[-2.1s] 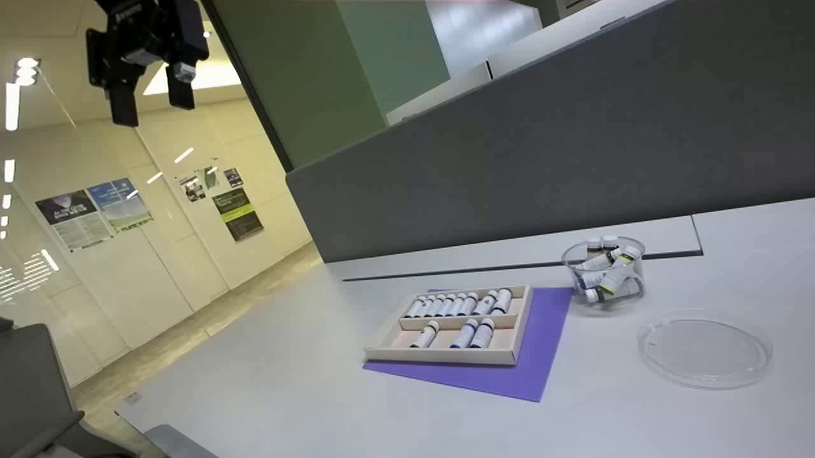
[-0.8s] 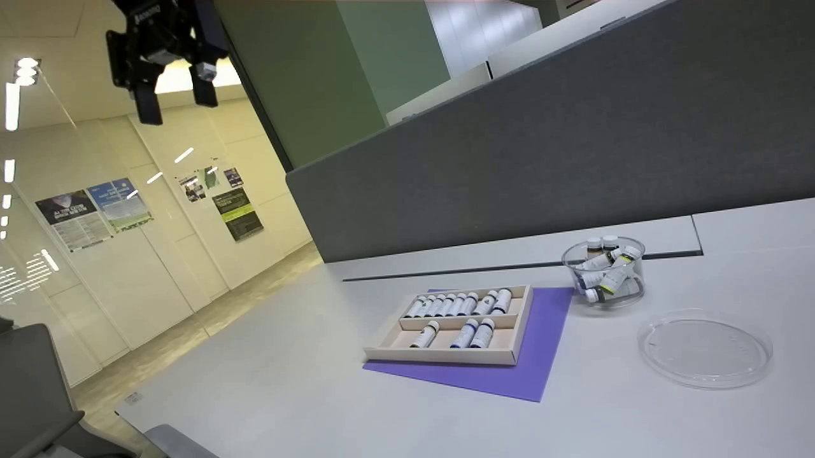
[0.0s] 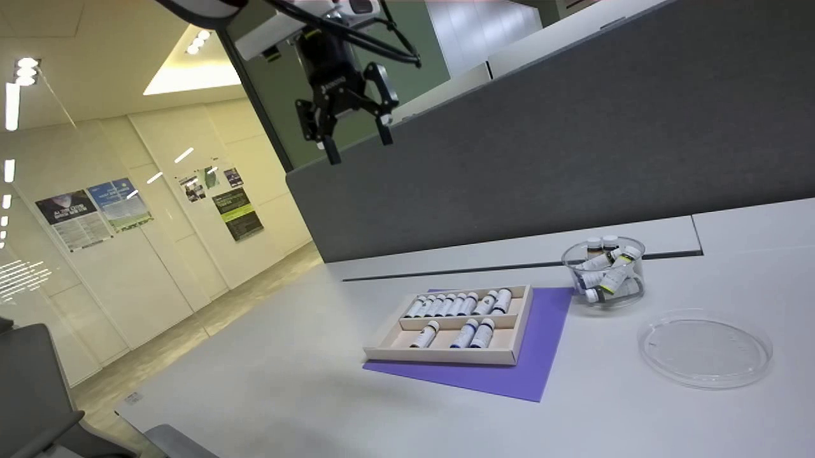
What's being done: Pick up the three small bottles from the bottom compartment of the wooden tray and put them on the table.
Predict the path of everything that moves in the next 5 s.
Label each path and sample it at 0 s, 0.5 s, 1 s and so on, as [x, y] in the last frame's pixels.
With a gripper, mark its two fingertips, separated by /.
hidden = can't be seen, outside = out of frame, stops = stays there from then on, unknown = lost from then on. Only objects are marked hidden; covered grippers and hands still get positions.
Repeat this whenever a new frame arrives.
gripper: [388, 145]/[340, 163] [406, 156]/[360, 172] [406, 156]/[359, 172] [403, 203]/[359, 209] [411, 264]/[370, 264] [416, 295]/[374, 292] [421, 315]/[378, 311] [430, 328]/[387, 325] [428, 335]/[395, 333] [421, 336]/[405, 335] [428, 329]/[403, 326]

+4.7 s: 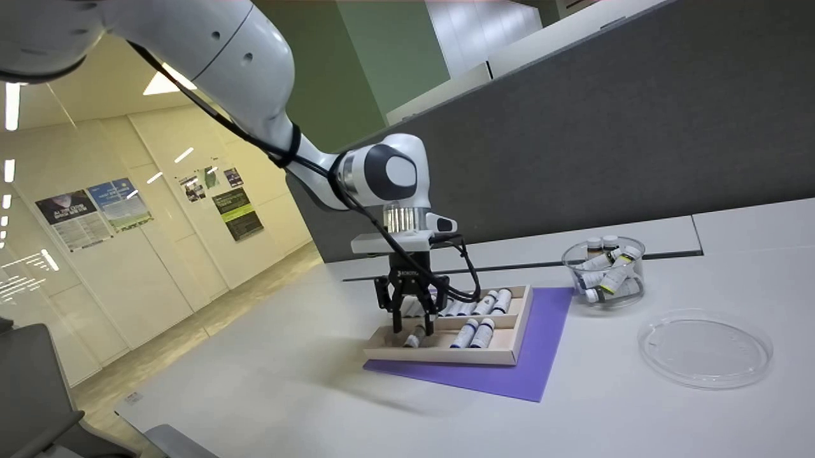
small amber bottle with white and yellow label: [416, 336] [414, 336] [412, 336] [410, 336] [408, 333] [415, 288] [461, 252] [560, 259] [639, 280] [660, 304] [681, 328]
gripper: [428, 334]/[400, 332] [425, 329]/[406, 326] [427, 339]/[385, 333] [415, 350]/[390, 347] [410, 348]/[401, 346] [403, 295]/[394, 294] [463, 246]/[453, 245] [565, 266]/[552, 264] [654, 292]/[638, 288] [685, 331]/[668, 324] [653, 310]/[611, 293]

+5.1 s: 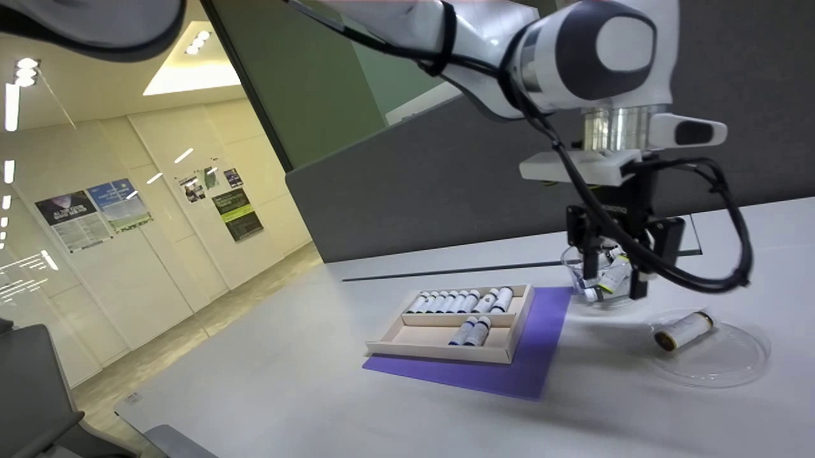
small dark bottle with white and blue label: [463, 333] [463, 333] [463, 333] [463, 333] [463, 333] [463, 333] [463, 333] [442, 310] [440, 272] [496, 269] [550, 304]
small dark bottle with white label: [479, 333] [479, 333] [479, 333] [479, 333] [479, 333] [479, 333] [478, 333] [455, 311] [453, 272] [511, 271] [567, 308]
gripper: [638, 297]/[594, 281] [497, 252]/[454, 241] [453, 292]/[409, 279] [472, 329]/[423, 314] [490, 337]/[440, 326] [490, 345]/[451, 339] [483, 345]/[457, 342] [463, 326]/[438, 322] [448, 271]/[424, 267] [515, 274]/[487, 268] [581, 317]/[547, 306]

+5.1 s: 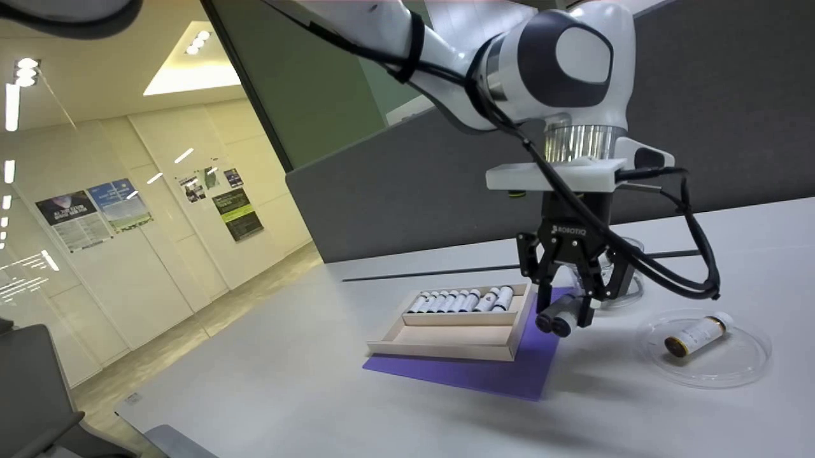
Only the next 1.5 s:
small dark bottle with white and blue label: [555, 312] [546, 353] [549, 358] [557, 362]
small dark bottle with white label: [572, 316] [563, 358] [567, 364] [576, 370]
gripper: [583, 326]/[548, 315] [571, 370]/[537, 358] [574, 365]/[527, 350] [518, 278]/[463, 269]

